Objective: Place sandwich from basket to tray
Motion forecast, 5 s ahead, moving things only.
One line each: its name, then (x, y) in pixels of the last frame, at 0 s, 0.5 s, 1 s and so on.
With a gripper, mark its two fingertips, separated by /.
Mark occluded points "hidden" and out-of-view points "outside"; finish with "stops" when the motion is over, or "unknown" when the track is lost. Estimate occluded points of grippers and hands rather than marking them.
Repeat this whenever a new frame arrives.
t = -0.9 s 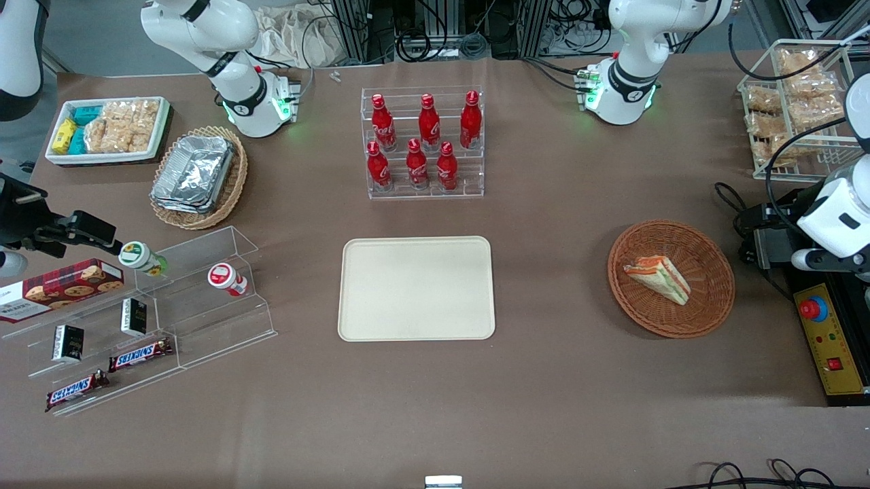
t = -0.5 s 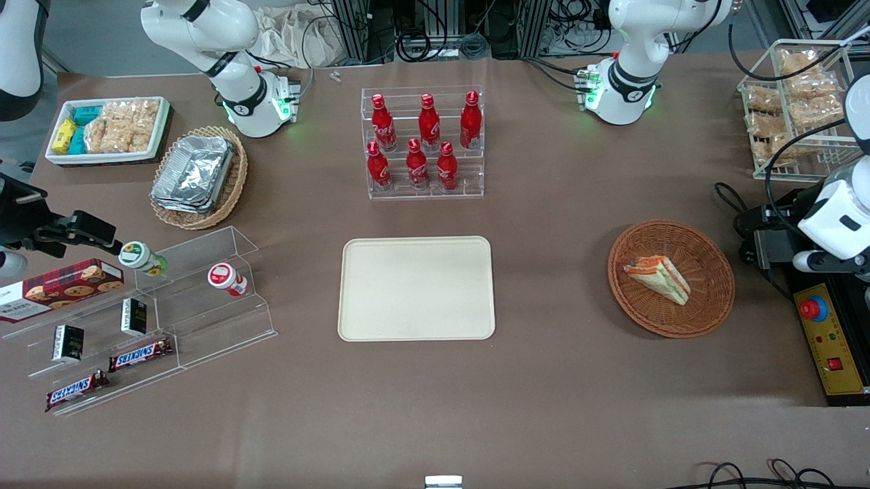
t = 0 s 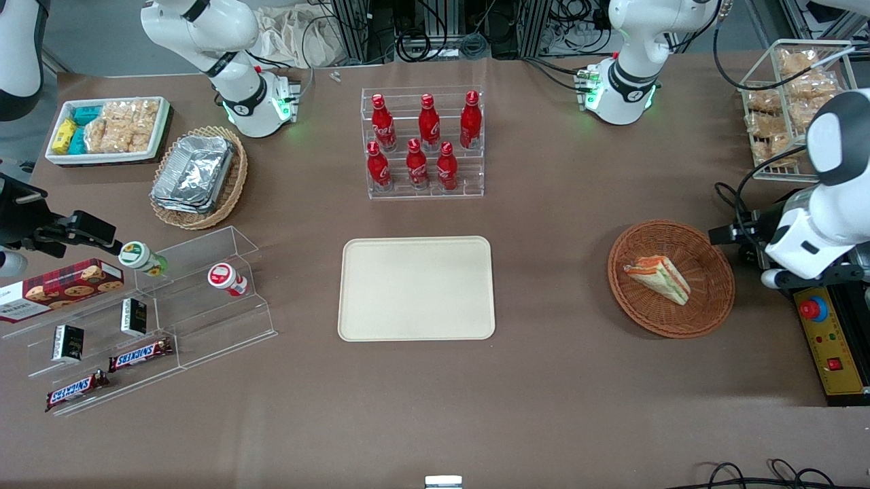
wrapped triangular sandwich: (658, 277) (658, 277) (658, 277) (658, 277) (657, 274) (655, 267) (652, 260) (616, 249) (548, 250) (500, 270) (484, 274)
gripper: (712, 242)/(759, 236) (687, 266)/(723, 250) (664, 285)/(688, 258) (656, 288)/(676, 261) (653, 293)/(669, 268) (663, 287)/(668, 276) (671, 266)/(676, 259) (616, 254)/(622, 248) (544, 252)/(551, 249) (497, 266)/(504, 265) (468, 267)/(474, 267)

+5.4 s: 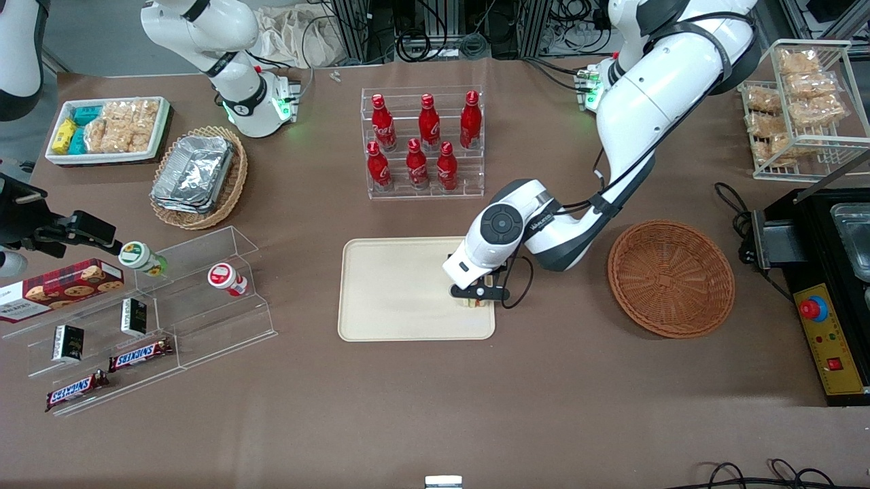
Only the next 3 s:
gripper: (465, 273)/(475, 274) (469, 271)/(506, 271) (542, 251)/(587, 249) (655, 230)/(707, 237) (756, 230)/(812, 226) (757, 230)/(813, 226) (751, 236)/(805, 230)

